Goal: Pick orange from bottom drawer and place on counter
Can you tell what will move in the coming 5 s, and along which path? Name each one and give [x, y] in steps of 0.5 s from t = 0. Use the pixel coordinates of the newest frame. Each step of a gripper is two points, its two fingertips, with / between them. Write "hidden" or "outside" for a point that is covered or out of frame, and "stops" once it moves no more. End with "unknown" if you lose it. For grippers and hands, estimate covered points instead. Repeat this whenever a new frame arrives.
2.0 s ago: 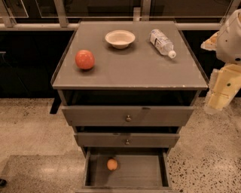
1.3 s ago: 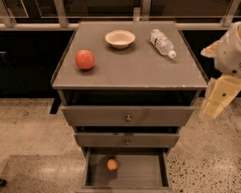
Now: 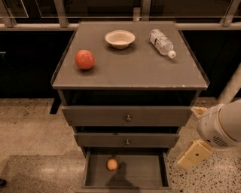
robot gripper with yellow fingers: [177, 167]/[192, 109] [158, 186]/[177, 135] [140, 191]/[158, 153] [138, 191]/[159, 152] [137, 190]/[158, 151] [135, 186]/[156, 150] [133, 185]/[154, 151] [132, 185]/[154, 154] [130, 182]/[151, 154] [127, 182]/[148, 155] [127, 182]/[148, 157]

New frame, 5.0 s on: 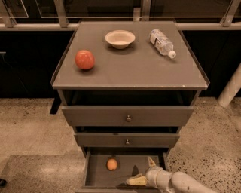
robot gripper with yellow fingers: [127, 182]/[148, 157] [122, 179]/[144, 155] [117, 176]/[137, 154] [115, 175]/[135, 153] [113, 175]/[134, 154] [110, 175]/[132, 156] [107, 173]/[129, 157] [104, 172]/[125, 154] [101, 172]/[121, 153] [102, 170]/[119, 154] [105, 165]/[114, 156]

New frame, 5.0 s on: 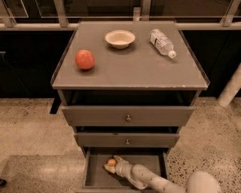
orange: [112, 164] [112, 164] [112, 164] [114, 165] [117, 167] [123, 166] [125, 168] [123, 171] [124, 170] [127, 171] [130, 170]
robot gripper with yellow fingers: [105, 165]/[114, 156] [105, 165]/[113, 156] [106, 164]/[113, 156] [107, 165]/[114, 157] [110, 168]/[118, 160] [115, 167]/[124, 158] [116, 169]/[127, 159] [115, 172]/[124, 162] [116, 171]/[125, 160] [117, 175]/[126, 160] [121, 175]/[129, 159]

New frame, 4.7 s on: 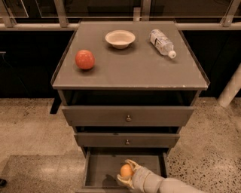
orange: [127, 171] [132, 169] [137, 165] [142, 156] [148, 139] [155, 123] [156, 118] [154, 115] [154, 106] [156, 91] [155, 82]
robot gripper with yellow fingers: [117, 176]/[126, 161] [122, 174]/[130, 158] [127, 170]/[134, 153] [132, 161]/[139, 144] [138, 145]/[144, 127] [144, 130]/[150, 111] [145, 125]/[151, 105] [143, 122]/[149, 103] [143, 114]/[149, 94] [144, 100]/[151, 79] [143, 91]/[151, 69]

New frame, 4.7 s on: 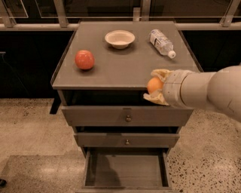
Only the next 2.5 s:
orange: [156, 86] [155, 80] [154, 73] [153, 69] stops
robot gripper with yellow fingers: [144, 96]/[151, 74] [143, 88]/[151, 67] [142, 80]/[150, 61] [142, 75]/[149, 57] stops

